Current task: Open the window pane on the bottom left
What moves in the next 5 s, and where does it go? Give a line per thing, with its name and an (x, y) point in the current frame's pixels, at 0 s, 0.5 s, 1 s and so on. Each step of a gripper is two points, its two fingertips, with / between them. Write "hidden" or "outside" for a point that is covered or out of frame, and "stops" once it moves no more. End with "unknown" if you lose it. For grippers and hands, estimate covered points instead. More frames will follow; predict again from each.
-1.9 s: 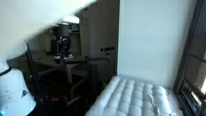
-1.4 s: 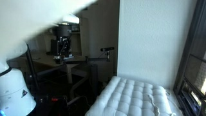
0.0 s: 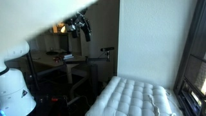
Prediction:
gripper: (78, 37)/(89, 41) (95, 23)/(103, 32) (110, 13)/(115, 25) (125, 8)/(126, 25) (134, 16)/(128, 31) outside/(140, 16) outside/(140, 15) outside/(144, 19) outside/(165, 20) (187, 7)/(167, 25) (187, 13)/(166, 29)

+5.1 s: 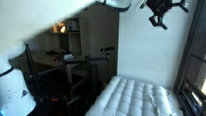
gripper: (187, 12)/(167, 28) (187, 13)/(168, 27) (190, 20)/(169, 32) (193, 23)/(171, 34) (193, 24)/(171, 35) (187, 32)/(166, 41) (179, 53)/(158, 57) (183, 58)/(162, 62) (196, 57)/(172, 63) outside/(184, 62) (204, 55)/(182, 63)

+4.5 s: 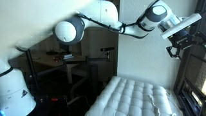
gripper: outside/(185, 62) (203, 55)/(182, 63) (202, 56)/(181, 64) (202, 57)/(181, 65) (204, 56)/(184, 65) (202, 59)/(183, 67) (199, 63)/(190, 67) (194, 66)/(193, 67) (194, 66)/(193, 67) (194, 66)/(193, 67) (197, 65)/(189, 68)

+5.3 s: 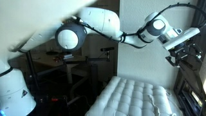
gripper: (200, 63)/(185, 70) (200, 61)/(182, 69) (201, 53)/(186, 63) (201, 52)/(187, 64) (201, 53)/(189, 65) (203, 55)/(190, 68) outside/(200, 69) (194, 51)/(182, 65) (176, 53)/(166, 65) (181, 52)/(167, 63) (184, 51)/(169, 62)

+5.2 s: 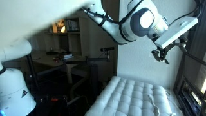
black-framed mesh window pane: (196, 73) (196, 73) (196, 73) (196, 73) (196, 73) (191, 78) (189, 79) (188, 82) (184, 84) (177, 88) (179, 93)
gripper: (184, 51)/(169, 63) (184, 50)/(169, 61) (189, 51)/(171, 60) (194, 52)/(175, 60) (198, 53)/(179, 62) (196, 59)/(177, 66) (197, 67)/(177, 73) (188, 72)/(172, 78) (192, 63)/(180, 75) (188, 56)/(177, 71) (167, 52)/(159, 69)

